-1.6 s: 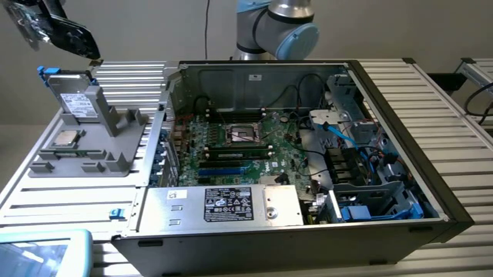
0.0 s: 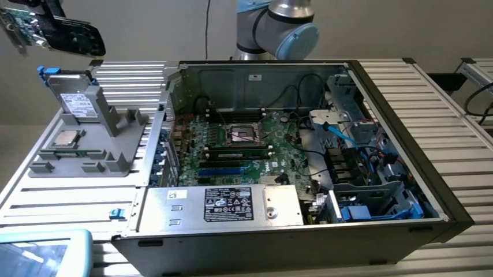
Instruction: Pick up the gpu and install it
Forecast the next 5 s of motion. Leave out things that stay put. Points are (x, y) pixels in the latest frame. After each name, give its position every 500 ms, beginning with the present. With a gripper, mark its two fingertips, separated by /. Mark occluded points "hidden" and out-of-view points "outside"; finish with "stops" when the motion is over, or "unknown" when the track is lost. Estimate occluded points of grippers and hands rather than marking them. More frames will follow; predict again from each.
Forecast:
graphics card: (53, 32) (53, 32) (54, 33) (54, 33) (55, 34) (57, 34) (57, 35) (57, 35) (58, 35) (62, 36) (68, 38)
gripper: (63, 23)/(55, 27) (63, 23)/(56, 27) (62, 23)/(56, 28) (63, 23)/(57, 28) (64, 23)/(59, 28) (65, 23)/(61, 28) (66, 23)/(62, 28) (66, 23)/(62, 28) (66, 23)/(62, 28) (71, 25)/(67, 29) (79, 27)/(75, 32)

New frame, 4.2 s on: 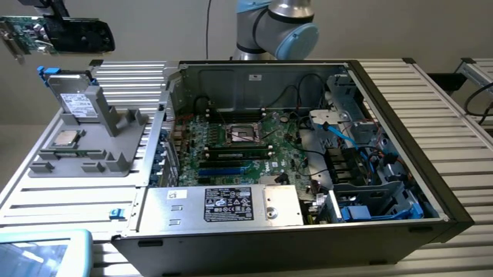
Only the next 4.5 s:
graphics card: (59, 35) (65, 37) (71, 39) (79, 42) (87, 44) (95, 45) (106, 48) (117, 50) (130, 52) (142, 55)
gripper: (67, 24)/(63, 28) (74, 26)/(70, 30) (82, 28)/(78, 33) (89, 31)/(85, 35) (97, 33)/(93, 38) (105, 35)/(102, 40) (116, 37)/(112, 42) (127, 39)/(125, 44) (139, 41)/(137, 46) (151, 43)/(149, 48)

